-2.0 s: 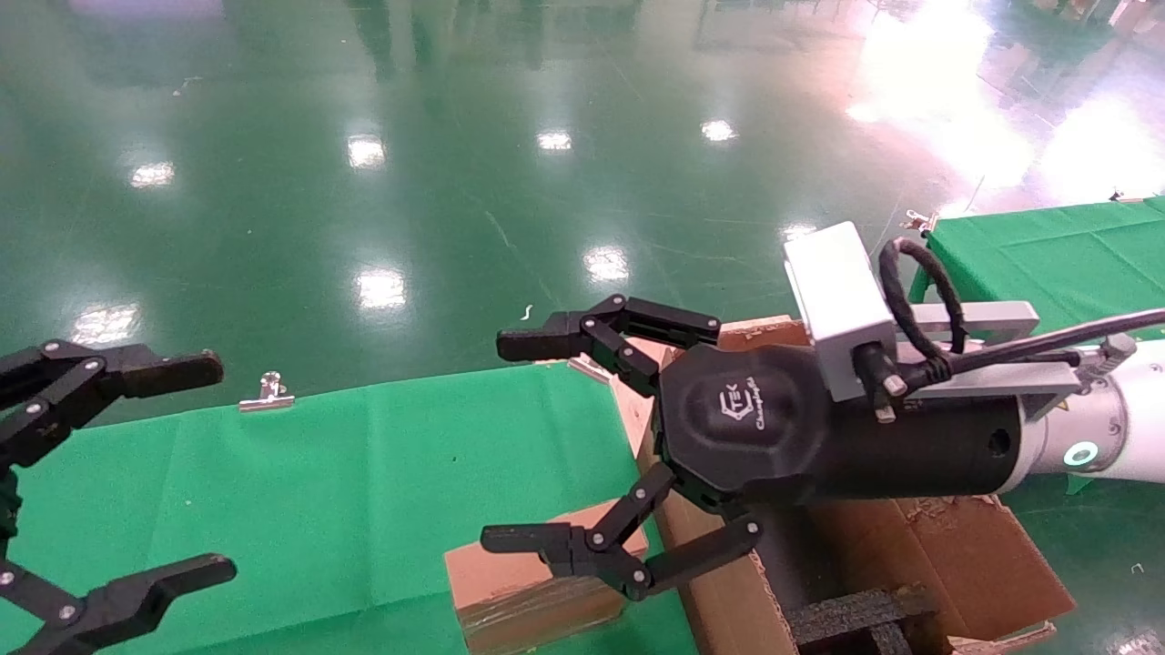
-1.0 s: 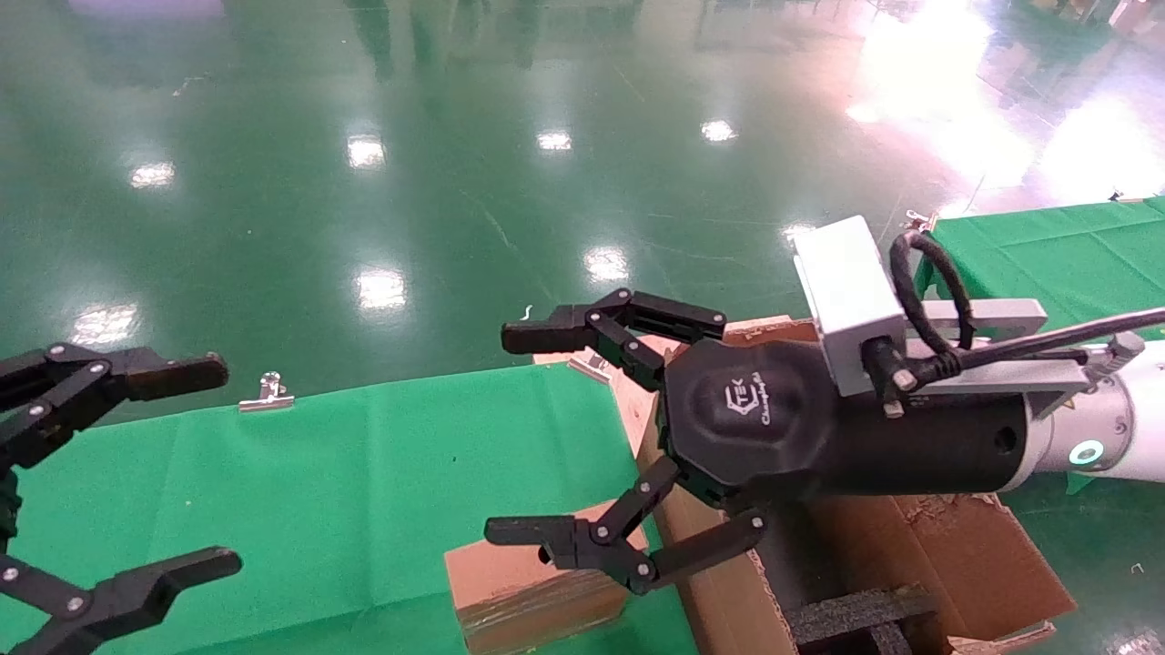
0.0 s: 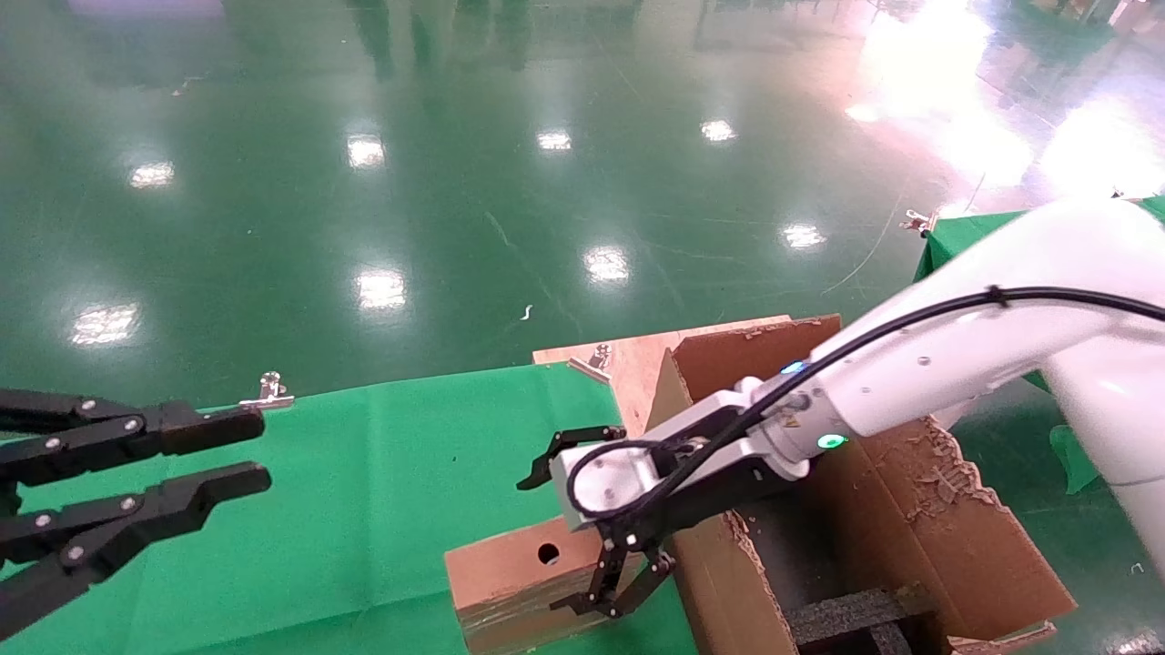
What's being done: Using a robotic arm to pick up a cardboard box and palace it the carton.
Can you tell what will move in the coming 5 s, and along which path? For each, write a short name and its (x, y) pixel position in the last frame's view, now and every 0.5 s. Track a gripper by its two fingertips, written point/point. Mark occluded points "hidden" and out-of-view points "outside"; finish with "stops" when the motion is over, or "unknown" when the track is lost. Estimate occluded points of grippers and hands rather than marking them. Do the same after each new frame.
small cardboard box: (542, 580) (542, 580) (542, 580) (542, 580) (542, 557) (535, 377) (592, 275) (754, 255) (901, 296) (927, 321) (954, 346)
robot's left gripper: (119, 522)/(116, 459) (123, 496)/(122, 482) (123, 498)/(122, 479) (116, 530)/(112, 452) (91, 579)/(87, 423) (71, 604)/(69, 411) stops
robot's right gripper: (561, 601)/(534, 507) (580, 592)/(541, 509) (578, 590)/(540, 512) (569, 584)/(541, 524) (555, 550)/(541, 519) (553, 390)/(545, 370) (606, 284)/(600, 264) (783, 255)/(781, 236) (928, 302)/(928, 285) (954, 328)/(955, 312) (969, 346)/(976, 336)

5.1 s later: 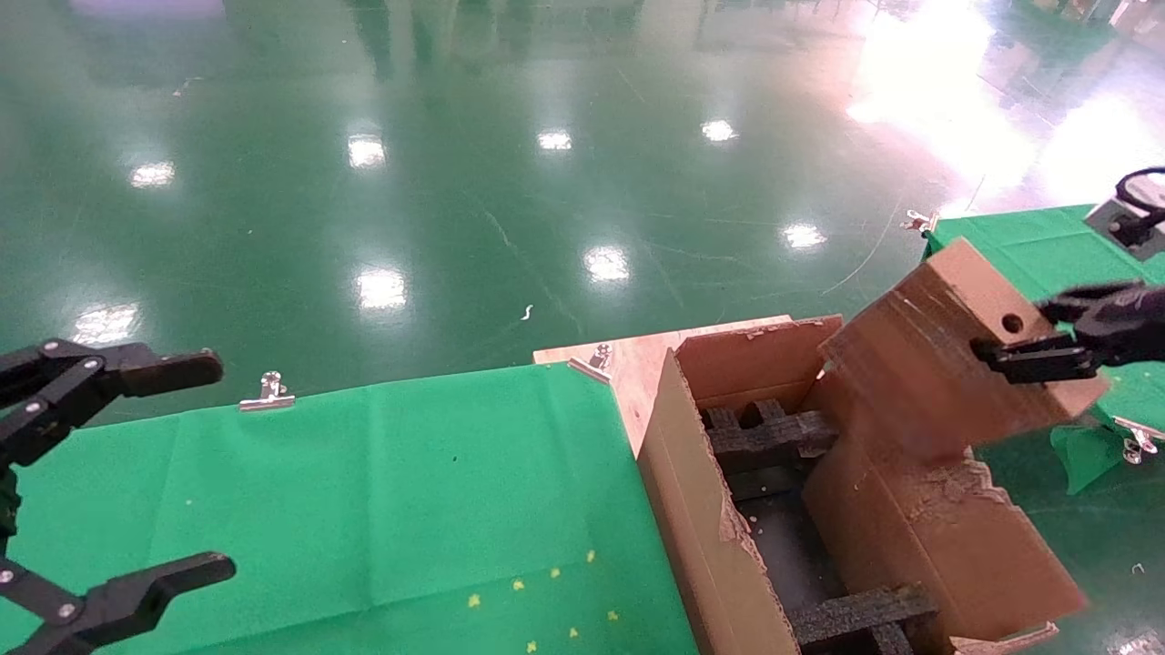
small cardboard box: (959, 351) (955, 377) (948, 409) (932, 451) (914, 472) (892, 489) (872, 497) (866, 501) (860, 505) stops
robot's right gripper: (972, 347)/(981, 338) (970, 363)/(980, 358) (959, 387)/(969, 384) (945, 429)/(955, 426) (925, 450)/(935, 447) (894, 461)/(903, 458) (865, 474)/(873, 471) (854, 496)/(861, 493) (850, 504)/(858, 500) (843, 489)/(859, 481) (834, 457)/(868, 440)

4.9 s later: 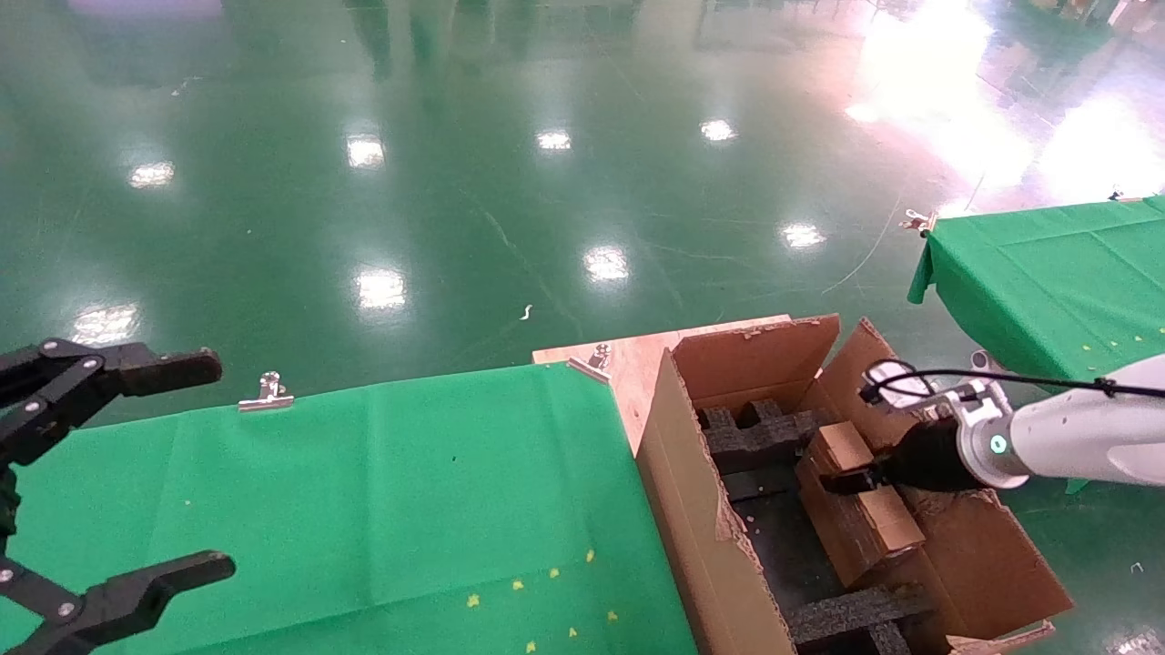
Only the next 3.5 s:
small cardboard box: (857, 504) (845, 528) stops
robot's right gripper: (835, 467)/(865, 452) (813, 390)/(857, 363) (725, 331)/(767, 289) (694, 334)/(734, 287) (615, 363)/(649, 303) (543, 402)/(571, 322) (499, 452)/(519, 340) (499, 513)/(509, 360)

